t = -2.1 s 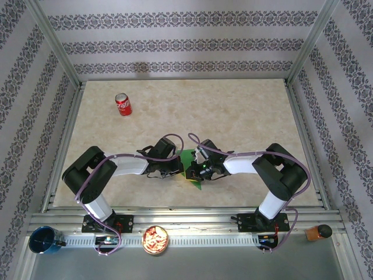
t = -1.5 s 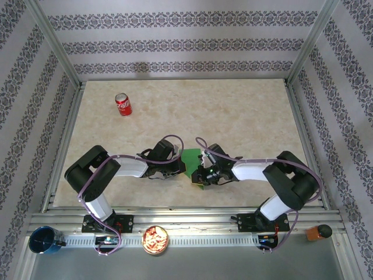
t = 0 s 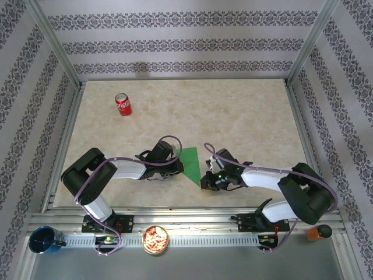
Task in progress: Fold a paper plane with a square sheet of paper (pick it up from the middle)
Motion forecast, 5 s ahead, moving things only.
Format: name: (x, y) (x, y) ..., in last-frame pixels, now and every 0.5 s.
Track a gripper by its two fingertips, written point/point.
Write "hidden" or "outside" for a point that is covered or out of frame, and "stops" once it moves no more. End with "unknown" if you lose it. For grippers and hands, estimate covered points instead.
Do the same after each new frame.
green folded paper: (189, 163) (187, 164) (185, 165) (184, 166) (184, 166) (184, 166) (183, 166) (183, 161) (183, 160) stops
robot's left gripper: (182, 170)/(182, 170) (177, 172)/(177, 171) (163, 165)/(168, 164) (154, 174)/(160, 172) (165, 170)/(170, 167) (169, 168)/(173, 165) (169, 168)/(173, 165) (166, 159)/(171, 155) (167, 160)/(173, 155) (171, 160)/(175, 156) (175, 154)/(175, 153)
robot's right gripper: (200, 187)/(202, 187) (203, 180)/(207, 180) (210, 174)/(216, 175) (205, 163)/(220, 169) (192, 166)/(200, 167) (188, 168)/(193, 168) (189, 170)/(190, 170) (187, 163)/(187, 163) (186, 162)/(186, 162) (187, 162)/(187, 162) (189, 163)/(193, 164)

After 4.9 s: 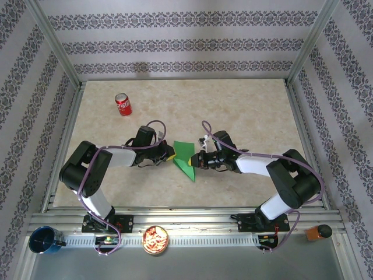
green folded paper: (185, 158) (174, 155) (171, 154) (171, 154) (171, 154) (171, 154) stops
robot's left gripper: (175, 154)/(176, 154) (167, 150)/(167, 149) (166, 149)/(166, 149) (165, 149)/(166, 149) (165, 151)/(165, 150) (165, 150)/(165, 150) (161, 151)/(164, 147) (159, 151)/(162, 147) (158, 151)/(162, 147) (162, 151)/(162, 150) (169, 148)/(170, 148)
robot's right gripper: (189, 163)/(189, 163) (187, 163)/(195, 159) (179, 170)/(185, 164) (180, 167)/(184, 162) (181, 166)/(183, 163) (181, 166)/(182, 165) (179, 163)/(180, 163) (177, 166)/(177, 166) stops

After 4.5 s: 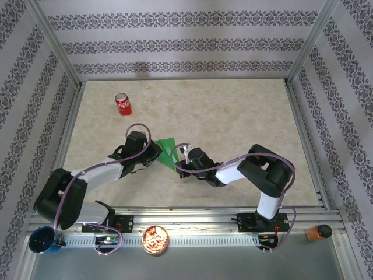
robot's left gripper: (161, 150)/(162, 150) (169, 149)/(169, 149) (171, 150)/(171, 150) stops

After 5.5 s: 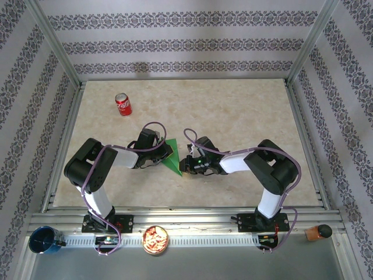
robot's right gripper: (178, 169)/(180, 169) (177, 159)/(178, 159) (172, 163)/(172, 163) (174, 167)/(174, 167) (177, 172)/(177, 172) (182, 180)/(182, 180) (176, 167)/(176, 167) (172, 162)/(172, 162) (175, 166)/(175, 166) stops

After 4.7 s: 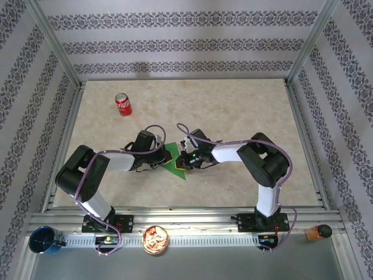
robot's left gripper: (172, 158)/(172, 158) (171, 157)/(171, 157) (167, 152)/(167, 152) (161, 145)/(161, 145) (155, 140)/(155, 140) (168, 152)/(168, 152) (165, 153)/(165, 153) (157, 147)/(157, 147) (175, 149)/(175, 149) (173, 158)/(173, 158) (173, 158)/(173, 158)
robot's right gripper: (176, 167)/(177, 167) (176, 167)/(177, 167) (177, 166)/(177, 166) (177, 166)/(177, 166) (180, 171)/(180, 171) (181, 172)/(181, 172) (181, 172)/(182, 172) (181, 173)/(182, 173) (182, 173)/(182, 173) (182, 172)/(183, 172) (175, 169)/(175, 169)

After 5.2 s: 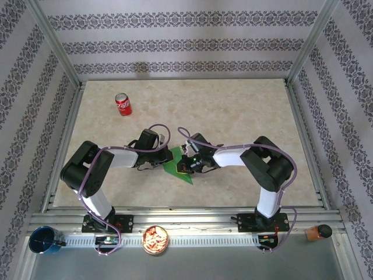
robot's right gripper: (177, 171)/(178, 171) (176, 163)/(176, 163) (176, 168)/(176, 168) (190, 184)/(191, 184) (190, 180)/(193, 182) (189, 179)/(194, 182) (189, 176)/(192, 178) (188, 174)/(192, 177) (190, 175)/(194, 177) (186, 168)/(189, 171) (187, 168)/(188, 168)

